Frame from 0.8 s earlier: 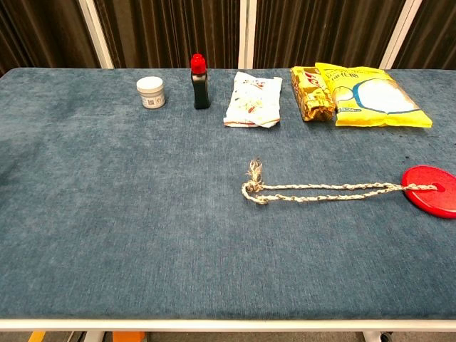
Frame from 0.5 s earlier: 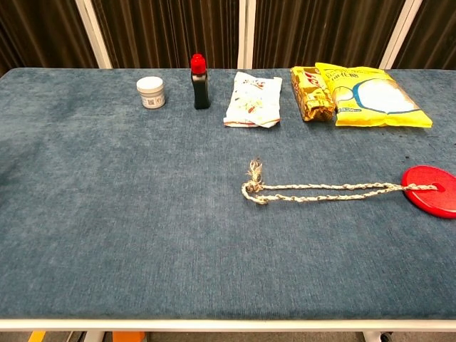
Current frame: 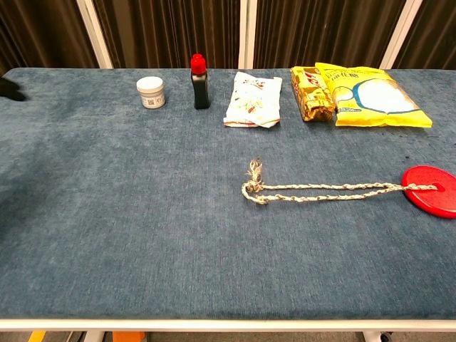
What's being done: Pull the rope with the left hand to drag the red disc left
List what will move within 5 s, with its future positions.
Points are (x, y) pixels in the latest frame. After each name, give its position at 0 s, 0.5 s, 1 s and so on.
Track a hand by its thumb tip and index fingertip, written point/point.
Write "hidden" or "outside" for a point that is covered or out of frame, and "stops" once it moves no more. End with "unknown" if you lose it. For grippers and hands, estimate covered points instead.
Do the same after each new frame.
red disc: (437, 192) (437, 192) (437, 192) (437, 192) (436, 191) (419, 191) (388, 191) (289, 184) (96, 150) (69, 149) (69, 149)
braided beige rope: (324, 190) (324, 190) (324, 190) (324, 190) (322, 190) (303, 188) (269, 180) (182, 145) (39, 127) (25, 135) (21, 110)
left robot hand: (0, 164)/(25, 98) (135, 209)/(190, 135) (212, 237)/(278, 169) (224, 244)/(285, 187) (214, 238)/(266, 192) (199, 223)/(231, 196) (185, 198)/(169, 186) (107, 125)/(88, 115) outside outside outside

